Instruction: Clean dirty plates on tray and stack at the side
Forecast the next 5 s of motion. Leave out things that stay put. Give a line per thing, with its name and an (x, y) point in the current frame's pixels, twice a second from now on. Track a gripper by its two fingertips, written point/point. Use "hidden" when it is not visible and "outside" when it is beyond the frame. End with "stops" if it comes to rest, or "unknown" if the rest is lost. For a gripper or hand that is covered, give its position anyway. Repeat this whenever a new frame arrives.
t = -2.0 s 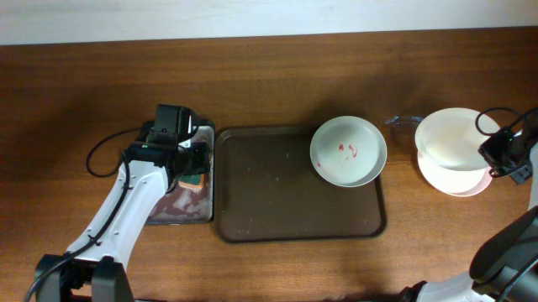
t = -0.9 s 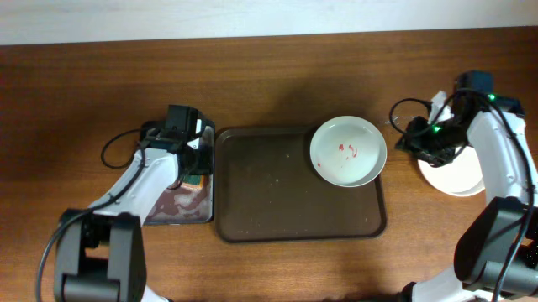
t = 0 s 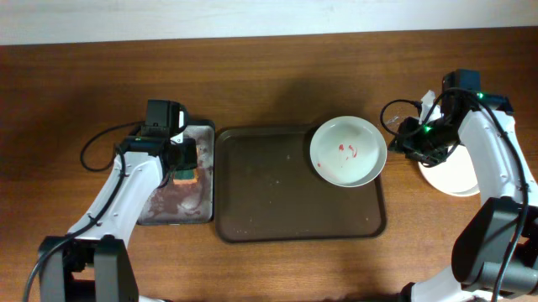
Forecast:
pale green plate: (348, 151) (348, 151) (348, 151) (347, 150) (333, 148) (296, 162) (294, 165) (294, 165) (294, 165) (293, 167) (291, 170)
green and orange sponge: (186, 167) (189, 168) (189, 169) (189, 169) (189, 170) (186, 163) (169, 125) (154, 109) (160, 116) (188, 135) (221, 148)
robot's left gripper: (173, 157)/(189, 155) (185, 166)/(192, 165) (189, 169)/(189, 169) (189, 170)/(189, 170) (189, 170)/(189, 170) (185, 162)/(185, 162) (168, 131)/(168, 131) (152, 114)/(152, 114) (154, 114)/(154, 114) (182, 164)/(182, 164) (226, 149)/(226, 149)
robot's right gripper: (389, 148)/(405, 155) (390, 149)/(404, 155) (401, 145)/(415, 149) (376, 148)/(388, 150) (366, 151)/(366, 151) (329, 169)/(330, 169) (330, 169)/(330, 169) (330, 169)/(330, 169) (330, 169)/(330, 169) (330, 169)/(330, 169) (325, 173)/(326, 173)

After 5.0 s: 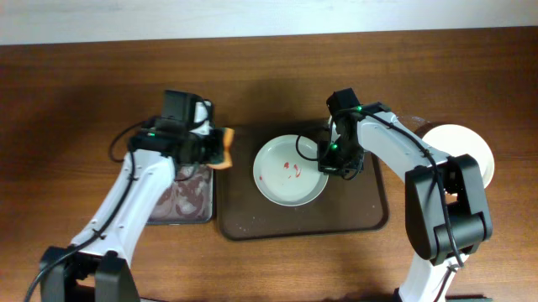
pale green plate: (291, 170) (290, 170) (290, 171) (290, 171) (288, 170) (286, 172) (287, 173) (288, 174) (294, 167) (317, 142) (326, 130)
green and orange sponge: (221, 148) (275, 164) (299, 166) (294, 172) (271, 164) (250, 152) (263, 167) (254, 157) (207, 162) (194, 174) (194, 177)
robot's left gripper: (226, 149)/(226, 149) (277, 164)/(277, 164) (304, 165)/(304, 165) (294, 173)/(294, 173) (258, 172)/(258, 172) (243, 144)/(243, 144) (271, 170)/(271, 170) (251, 157)/(251, 157) (196, 162)/(196, 162) (190, 175)/(190, 175) (179, 164)/(204, 166)
robot's right gripper: (325, 173)/(326, 173) (324, 174)/(324, 174) (325, 175)/(325, 175) (325, 175)/(325, 175) (323, 176)/(323, 176) (323, 178)/(323, 178) (323, 178)/(324, 178) (323, 179)/(323, 179) (327, 168)/(327, 168) (356, 129)/(356, 129) (360, 123)/(361, 123)

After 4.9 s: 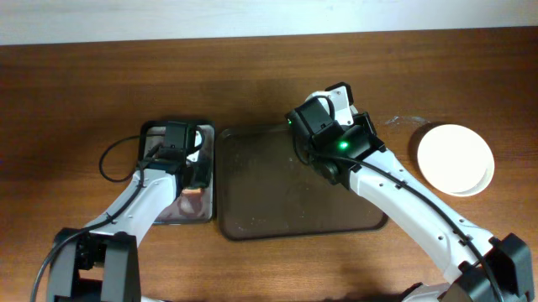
pale green plate: (326, 130) (326, 130) (326, 130) (326, 130) (319, 126) (366, 119) (353, 126) (350, 114) (400, 118) (454, 149) (457, 160)
robot's left gripper: (178, 167)/(204, 170) (196, 165)/(196, 165) (179, 180)/(201, 181) (187, 186)/(188, 186) (171, 170)/(207, 169) (170, 173)/(208, 172) (170, 173)/(208, 172) (171, 173)/(208, 172) (171, 173)/(207, 172) (171, 173)/(207, 172) (172, 167)/(207, 163)
robot's right gripper: (361, 122)/(362, 122) (359, 123)/(359, 123) (359, 123)/(359, 123) (360, 125)/(360, 125) (353, 119)/(354, 119) (406, 125)/(406, 125) (390, 119)/(390, 119) (376, 107)/(377, 107) (436, 121)/(436, 121) (489, 172)/(491, 174) (410, 144)/(433, 159)

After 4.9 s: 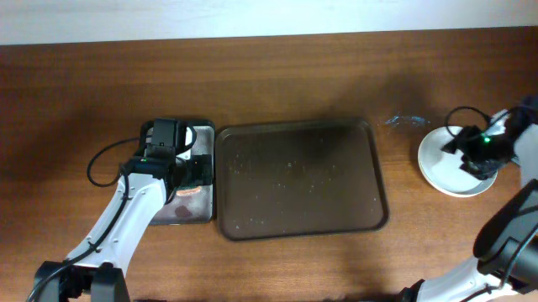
robot's left gripper: (171, 170)/(207, 169) (164, 177)/(205, 169) (147, 201)/(191, 192) (147, 208)/(191, 199) (147, 208)/(191, 199) (147, 208)/(191, 199) (147, 208)/(191, 199) (143, 211)/(187, 201) (137, 185)/(184, 185) (143, 190)/(189, 192) (143, 190)/(189, 192)
robot's right gripper: (437, 148)/(456, 165) (353, 152)/(391, 154) (380, 175)/(426, 174) (380, 178)/(427, 177) (389, 183)/(436, 179) (373, 185)/(418, 179) stops

